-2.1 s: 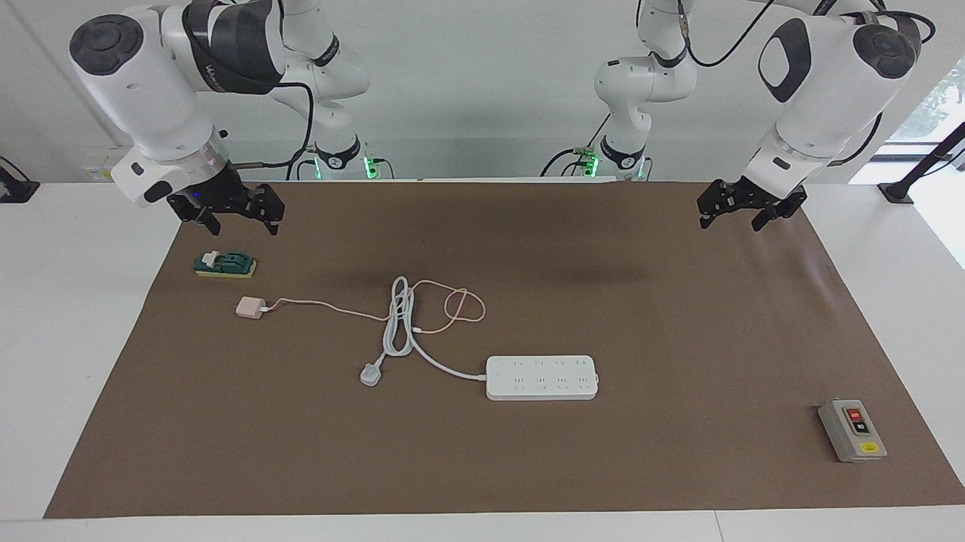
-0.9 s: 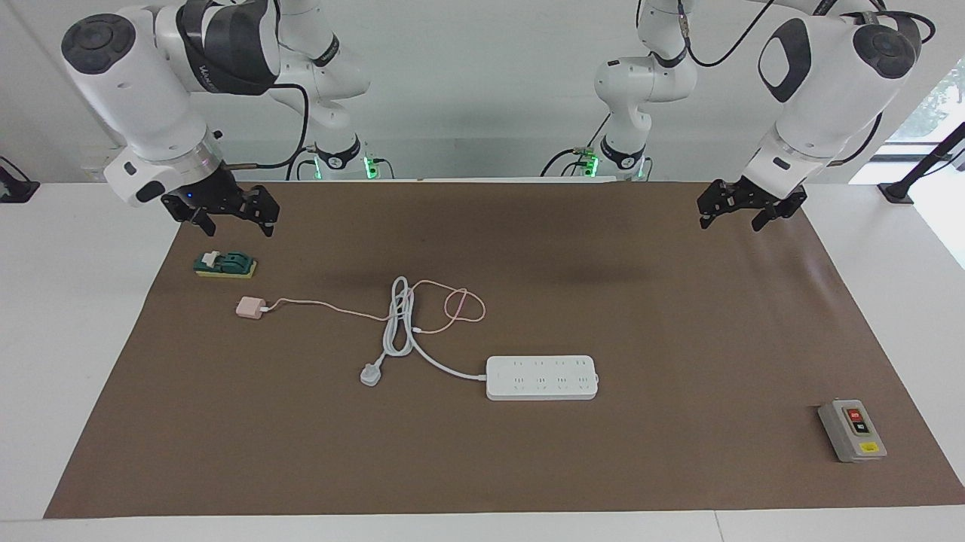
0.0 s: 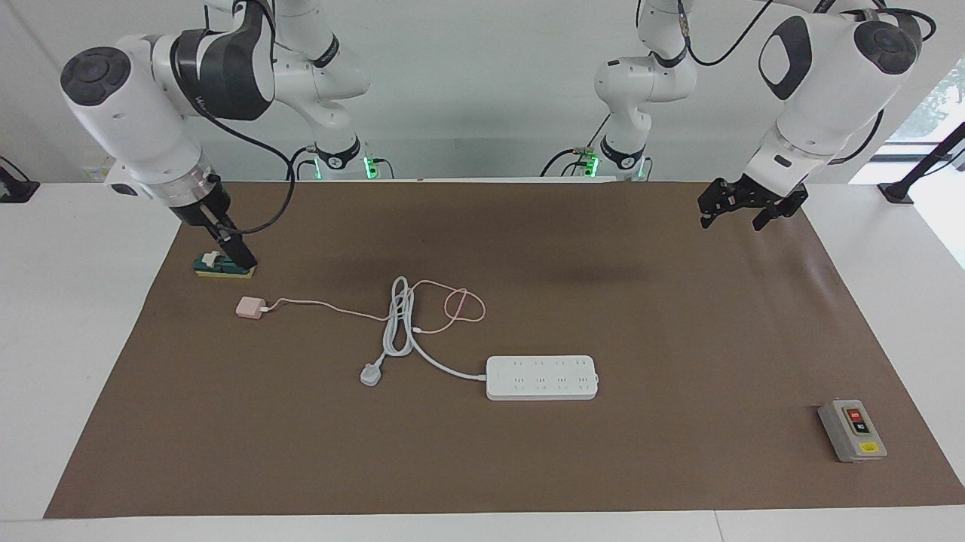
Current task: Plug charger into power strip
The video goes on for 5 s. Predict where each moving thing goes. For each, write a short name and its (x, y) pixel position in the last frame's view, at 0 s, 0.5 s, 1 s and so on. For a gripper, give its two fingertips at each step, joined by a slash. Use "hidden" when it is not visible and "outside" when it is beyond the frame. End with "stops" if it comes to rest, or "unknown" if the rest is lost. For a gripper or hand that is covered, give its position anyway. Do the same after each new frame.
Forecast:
robot's left gripper: (707, 223)/(756, 225) (694, 235)/(741, 240) (649, 246)/(683, 257) (607, 258)/(628, 274) (568, 273)/(580, 292) (555, 278)/(560, 299) (549, 267)/(549, 290) (554, 268)/(545, 289) (551, 269)/(542, 292) (540, 278)/(535, 301) (540, 280)/(536, 303)
robot's right gripper: (228, 230)/(250, 265) (229, 239)/(230, 278) (245, 253)/(238, 293) (249, 272)/(241, 311) (253, 282)/(243, 319) (252, 284)/(240, 321) (250, 287)/(238, 322) (252, 287)/(239, 323) (254, 288)/(241, 323) (256, 287)/(244, 322) (256, 293)/(248, 319)

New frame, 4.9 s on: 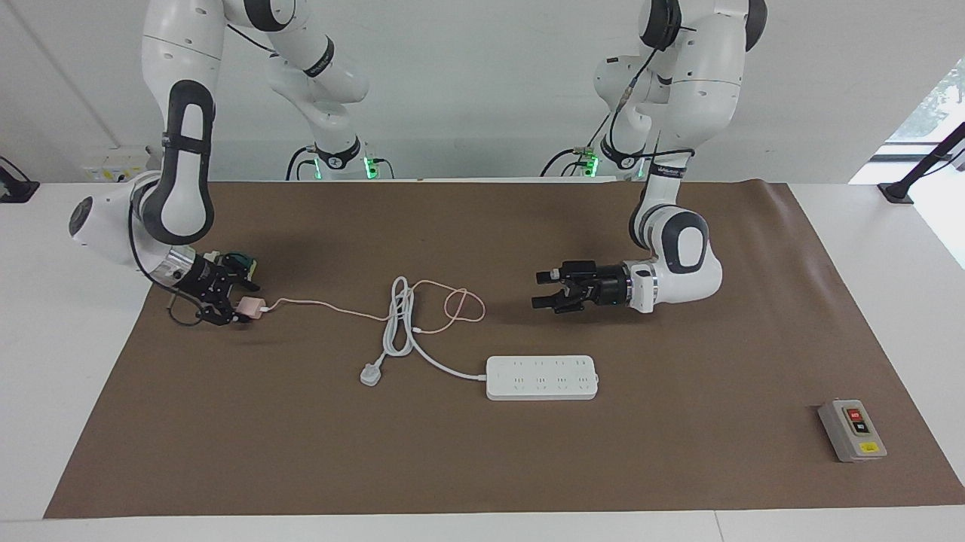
pink charger with cable: (250, 307) (256, 304) (279, 309) (328, 287) (390, 277) (471, 273) (493, 282) (516, 302) (522, 309) (526, 307) (530, 306)
robot's right gripper: (256, 291)/(246, 320) (258, 299)/(253, 316) (282, 302)/(277, 321) (330, 282)/(325, 302) (389, 269)/(387, 289) (471, 267)/(470, 285) (490, 277)/(491, 294) (510, 296)/(513, 315) (514, 304)/(517, 322) (517, 303)/(521, 321) (521, 300)/(525, 319)

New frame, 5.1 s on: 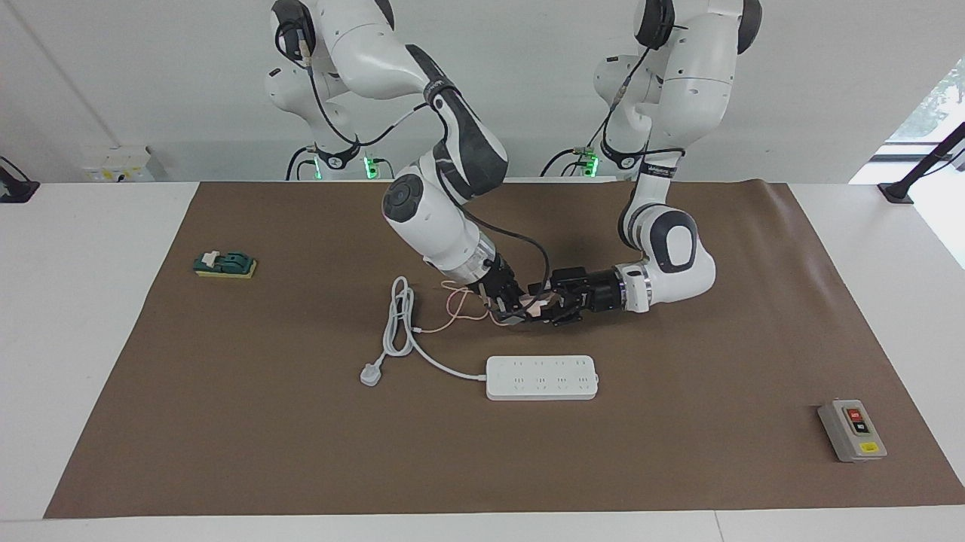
pink charger with cable: (531, 306) (537, 304) (536, 304) (535, 304) (535, 304) (534, 305) (541, 303) (561, 298) (622, 276) (658, 256) (672, 259)
robot's left gripper: (533, 292)/(532, 318) (533, 297)/(533, 320) (539, 301)/(539, 323) (542, 306)/(542, 322) (538, 309)/(538, 317) (538, 309)/(539, 317) (540, 309)/(540, 317) (568, 301)/(569, 309) (631, 279)/(638, 285) (662, 261)/(673, 262) (677, 262)/(688, 263)
robot's right gripper: (522, 300)/(527, 318) (526, 299)/(531, 318) (526, 299)/(531, 318) (526, 299)/(531, 318) (525, 300)/(530, 318) (522, 296)/(529, 323) (514, 292)/(522, 329) (484, 299)/(491, 337) (438, 302)/(452, 334) (372, 301)/(408, 315) (300, 272)/(349, 271)

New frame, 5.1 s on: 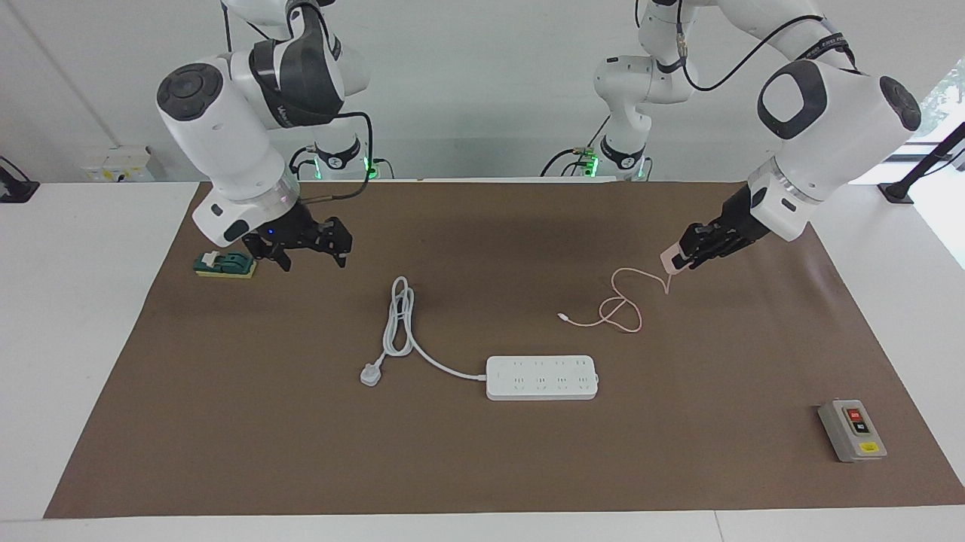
pink charger with cable: (674, 259) (687, 262) (678, 263) (683, 263) (683, 263) (677, 265) (659, 288) (622, 330) (597, 352) (593, 357) (590, 358)
robot's left gripper: (678, 263)/(690, 263) (691, 268)/(704, 267) (684, 268)/(696, 264) (689, 268)/(700, 264) (691, 269)/(703, 263) (688, 269)/(697, 261) (673, 293)/(675, 281) (631, 346)/(630, 332) (609, 360)/(608, 346) (605, 365)/(604, 351) (602, 366)/(601, 352)
robot's right gripper: (291, 267)/(342, 264) (269, 230)/(322, 223) (261, 224)/(314, 218) (253, 219)/(307, 213) (245, 220)/(299, 215) (240, 220)/(294, 216) (226, 221)/(280, 218) (204, 221)/(257, 221) stops

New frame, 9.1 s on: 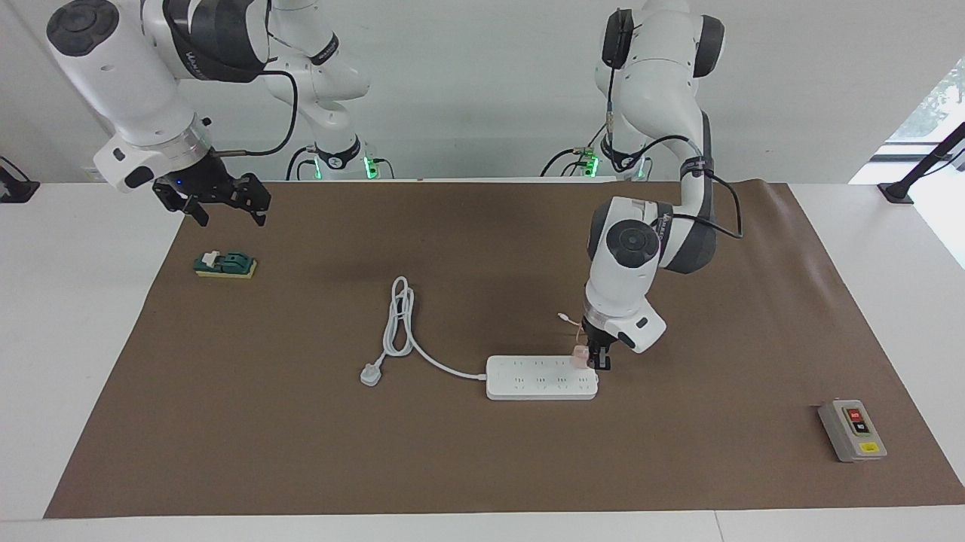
robot's left gripper: (593, 363)/(592, 350) (593, 363)/(592, 350) (593, 363)/(592, 350) (593, 363)/(593, 350) (593, 365)/(592, 352) (595, 373)/(592, 341) (596, 376)/(592, 336) (603, 375)/(599, 335) (678, 331)/(671, 290) (707, 311)/(716, 274) (753, 236)/(782, 212)

